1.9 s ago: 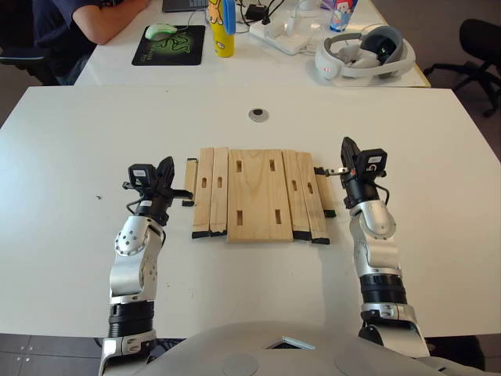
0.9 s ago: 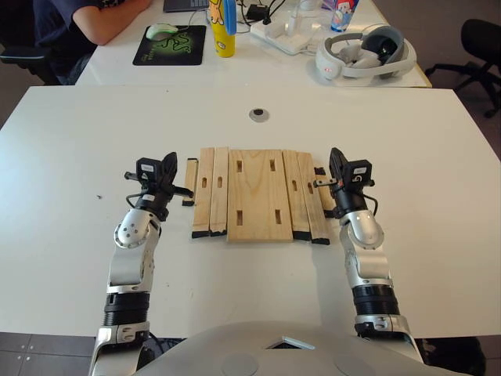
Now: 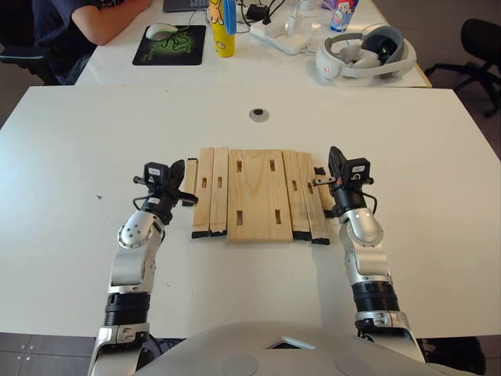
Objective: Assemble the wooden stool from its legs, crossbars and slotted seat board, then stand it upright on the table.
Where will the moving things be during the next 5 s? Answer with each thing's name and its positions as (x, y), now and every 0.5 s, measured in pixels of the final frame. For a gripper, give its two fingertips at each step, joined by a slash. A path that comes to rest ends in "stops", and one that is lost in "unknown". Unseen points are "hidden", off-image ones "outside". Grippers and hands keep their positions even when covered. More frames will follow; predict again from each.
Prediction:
short wooden crossbar: (190, 182) (190, 182) (190, 182) (189, 182) (187, 182) (183, 179) (182, 179) (181, 179) (176, 170) (191, 140) (228, 121)
left gripper: (180, 161)/(183, 160) (185, 179)/(196, 183) (182, 182)/(196, 186) (180, 185)/(196, 190) (175, 186)/(190, 190) (166, 182)/(175, 184) (163, 182)/(180, 186) (166, 186)/(183, 191) (164, 180)/(178, 183) (178, 153)/(191, 157) (209, 136)/(223, 144)
right gripper: (331, 146)/(334, 146) (332, 147)/(335, 147) (331, 148)/(334, 147) (329, 148)/(333, 147) (328, 148)/(331, 147) (327, 147)/(330, 147) (326, 148)/(330, 148) (326, 149)/(330, 149) (327, 147)/(330, 147) (309, 125)/(311, 128) (282, 94)/(281, 111)

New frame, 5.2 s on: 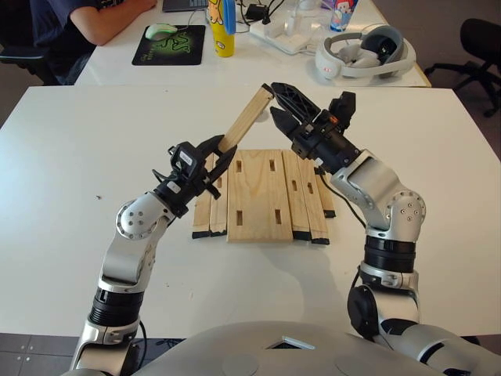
short wooden crossbar: (245, 120) (252, 124) (264, 132) (284, 143) (303, 155) (312, 162) (315, 165) (317, 165) (321, 167) (329, 174) (343, 180)
short wooden crossbar: (325, 192) (325, 192) (325, 192) (325, 192) (325, 192) (325, 192) (325, 192) (325, 192) hidden hidden (362, 192)
slotted wooden leg: (296, 194) (296, 194) (296, 194) (296, 194) (296, 194) (296, 194) (296, 194) (301, 193) (311, 194) (322, 200) (335, 207)
slotted wooden leg: (312, 197) (312, 197) (312, 197) (312, 197) (312, 197) (312, 197) (312, 197) (317, 196) (328, 195) (338, 196) (350, 197)
left gripper: (224, 136)/(237, 146) (231, 138)/(244, 149) (229, 140)/(241, 150) (213, 142)/(222, 148) (198, 144)/(203, 146) (190, 145)/(194, 146) (187, 146)/(190, 146) stops
right gripper: (272, 83)/(270, 107) (271, 93)/(273, 112) (277, 105)/(282, 118) (293, 119)/(299, 128) (309, 134)/(317, 137) (319, 142)/(327, 143) (324, 146)/(333, 147) (325, 145)/(335, 146) (323, 148)/(334, 148) (327, 159)/(338, 158) (340, 170)/(351, 169)

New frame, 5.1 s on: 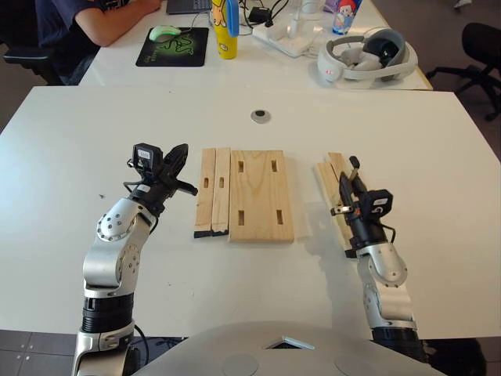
left gripper: (185, 144)/(188, 144) (183, 144)/(186, 144) (181, 148)/(185, 148) (177, 149)/(181, 149) (173, 148)/(176, 147) (173, 147)/(176, 146) (172, 146)/(175, 146) (170, 148)/(173, 148) (167, 152)/(171, 151) stops
right gripper: (342, 172)/(354, 172) (339, 154)/(354, 153) (340, 100)/(350, 97) (342, 94)/(348, 91) (351, 114)/(355, 114) (357, 98)/(361, 98) (389, 71)/(395, 70) (410, 76)/(424, 71) (350, 196)/(372, 186) (341, 218)/(365, 205) (332, 241)/(359, 225)

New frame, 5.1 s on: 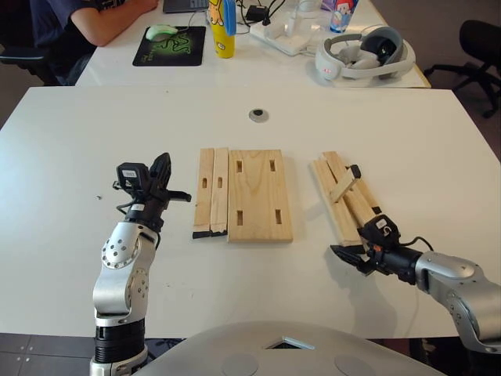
short wooden crossbar: (345, 183) (331, 149) (320, 116) (303, 81) (265, 59) (239, 65) (225, 72) (222, 80) (227, 96) (213, 104) (223, 132)
slotted wooden leg: (335, 206) (326, 179) (318, 151) (297, 125) (261, 112) (241, 118) (231, 122) (229, 127) (225, 130) (195, 131) (193, 147)
left gripper: (165, 154)/(168, 153) (166, 151)/(169, 150) (167, 147)/(170, 147) (178, 135)/(181, 132) (198, 122)/(198, 108) (205, 124)/(200, 93) (200, 125)/(196, 95) (198, 124)/(196, 100) (196, 125)/(194, 102) (170, 125)/(171, 103) (168, 137)/(177, 121)
right gripper: (330, 246)/(358, 229) (327, 206)/(353, 194) (323, 170)/(349, 162) (307, 149)/(333, 138) (284, 141)/(308, 122) (268, 148)/(290, 126) (259, 154)/(279, 129) (258, 156)/(278, 132) (256, 162)/(268, 139) (298, 96)/(319, 82) (298, 111)/(320, 99)

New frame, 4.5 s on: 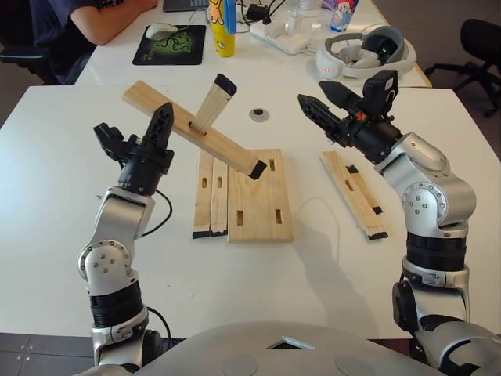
short wooden crossbar: (213, 104) (223, 132) (233, 160) (238, 173) (232, 177) (234, 179) (240, 185) (247, 193) (250, 198) (240, 190) (237, 187)
slotted wooden leg: (195, 131) (193, 147) (192, 163) (192, 174) (186, 179) (191, 186) (197, 186) (202, 185) (205, 188) (195, 181) (193, 179)
slotted wooden leg: (204, 192) (204, 192) (204, 192) (204, 192) (204, 192) (204, 192) (201, 192) (198, 191) (196, 191) (188, 189) (186, 189)
slotted wooden leg: (219, 190) (219, 190) (219, 190) (219, 190) (219, 190) (219, 190) (217, 190) (213, 190) (212, 190) (206, 187) (204, 186)
slotted wooden seat board: (258, 195) (258, 195) (258, 195) (258, 195) (258, 195) (258, 195) (255, 196) (252, 196) (250, 197) (244, 188) (243, 186)
left gripper: (170, 125)/(171, 103) (168, 137)/(177, 121) (167, 149)/(182, 139) (167, 161)/(185, 153) (160, 169)/(178, 160) (164, 175)/(180, 166) (173, 175)/(191, 168) (183, 174)/(203, 168) (188, 178)/(209, 172) (167, 162)/(193, 156) (118, 68)/(159, 66)
right gripper: (298, 96)/(319, 82) (298, 111)/(320, 99) (298, 127)/(321, 116) (296, 130)/(317, 117) (294, 128)/(314, 114) (292, 130)/(313, 115) (292, 129)/(313, 115) (293, 127)/(314, 113) (293, 127)/(314, 113) (295, 128)/(316, 115) (299, 126)/(321, 114)

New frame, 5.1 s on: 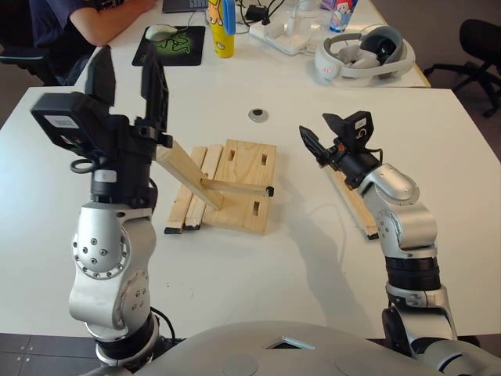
slotted wooden leg: (186, 189) (186, 189) (186, 189) (186, 188) (184, 184) (179, 173) (153, 47) (188, 6) (251, 7) (307, 10) (325, 20)
left gripper: (106, 45)/(151, 45) (127, 132)/(156, 132) (150, 196)/(169, 198) (164, 214)/(182, 219) (159, 215)/(178, 218) (156, 206)/(173, 209) (126, 115)/(151, 118) (165, 44)/(190, 42) (218, 35)/(243, 35) (250, 63)/(273, 71) (255, 87)/(276, 101)
right gripper: (300, 126)/(323, 114) (337, 139)/(361, 132) (369, 150)/(394, 145) (377, 153)/(403, 146) (364, 149)/(387, 143) (359, 146)/(367, 144) (359, 130)/(363, 129) (344, 55)/(348, 56) outside outside outside

